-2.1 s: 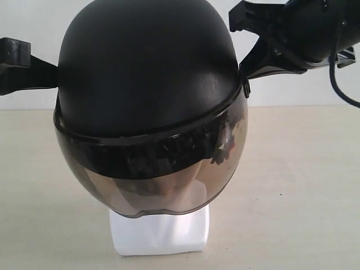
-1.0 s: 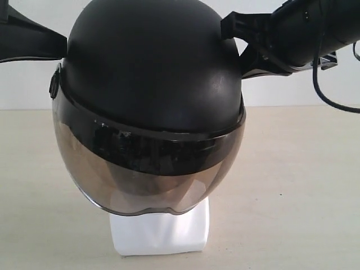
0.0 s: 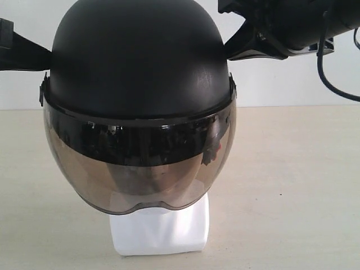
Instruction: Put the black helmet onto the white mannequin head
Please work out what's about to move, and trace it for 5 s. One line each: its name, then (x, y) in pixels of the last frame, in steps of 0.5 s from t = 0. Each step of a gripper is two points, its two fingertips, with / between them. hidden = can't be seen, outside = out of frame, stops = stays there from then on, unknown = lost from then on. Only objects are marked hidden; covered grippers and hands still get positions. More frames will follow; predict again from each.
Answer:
black helmet with tinted visor: (139, 101) (139, 101) (141, 102) (145, 102) (147, 102) (143, 102) (140, 102) (137, 101) (135, 100) (141, 100) (146, 101)
left gripper: (52, 60)/(51, 62) (50, 56)/(50, 59) (43, 52)/(42, 55) (25, 46)/(25, 50) (11, 42)/(11, 46) outside outside outside outside outside outside
right gripper: (225, 50)/(227, 54) (223, 44)/(224, 48) (233, 45)/(235, 49) (263, 56)/(265, 60) (281, 68)/(283, 72) (254, 80)/(255, 83) (236, 90)/(238, 94) (235, 98)/(237, 102) (234, 108)/(236, 112) (237, 93)/(239, 96) (265, 64)/(267, 69)

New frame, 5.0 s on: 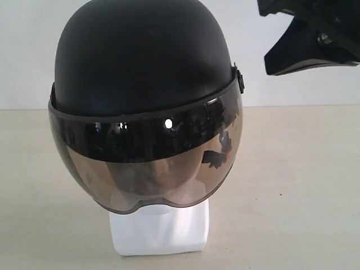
right gripper: (265, 64)/(267, 69) (287, 48)/(289, 52) (289, 51)/(291, 55) outside outside outside outside outside outside outside outside

